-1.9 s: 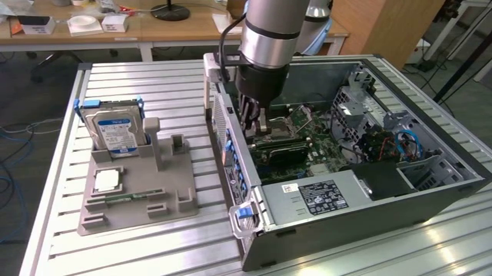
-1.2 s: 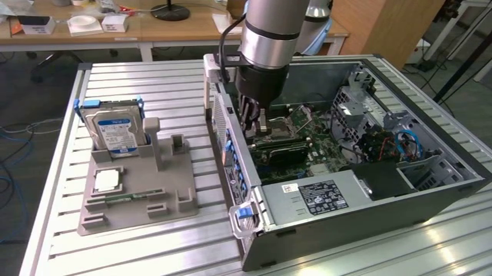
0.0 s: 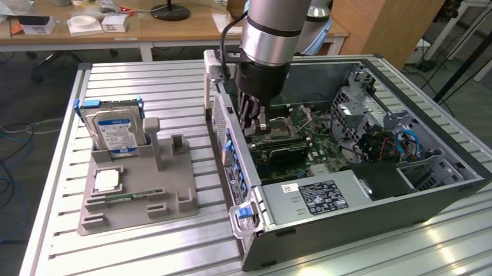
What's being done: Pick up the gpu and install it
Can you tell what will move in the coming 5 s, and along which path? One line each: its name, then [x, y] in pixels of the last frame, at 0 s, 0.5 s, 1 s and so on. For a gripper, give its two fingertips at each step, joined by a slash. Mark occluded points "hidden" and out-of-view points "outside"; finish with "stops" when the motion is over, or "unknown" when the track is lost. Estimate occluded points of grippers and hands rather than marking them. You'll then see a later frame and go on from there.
gripper: [244, 141]/[244, 142] [244, 142]/[245, 142] [244, 143]/[244, 143] [244, 144]/[244, 144] [243, 143]/[244, 143] [243, 142]/[243, 142] [244, 138]/[244, 138] [246, 138]/[246, 138] [252, 137]/[252, 137] [257, 136]/[257, 136] [261, 135]/[261, 135]

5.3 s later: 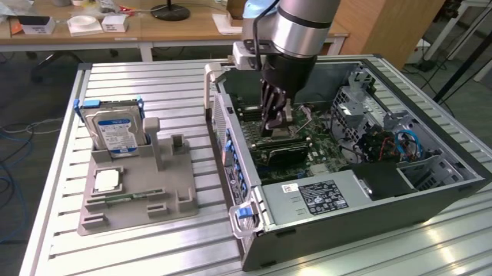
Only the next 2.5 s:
gripper: [264, 135]/[264, 135] [268, 134]/[268, 134] [270, 134]/[270, 134] [273, 133]/[273, 133] [278, 132]/[278, 132] [287, 131]/[287, 131]

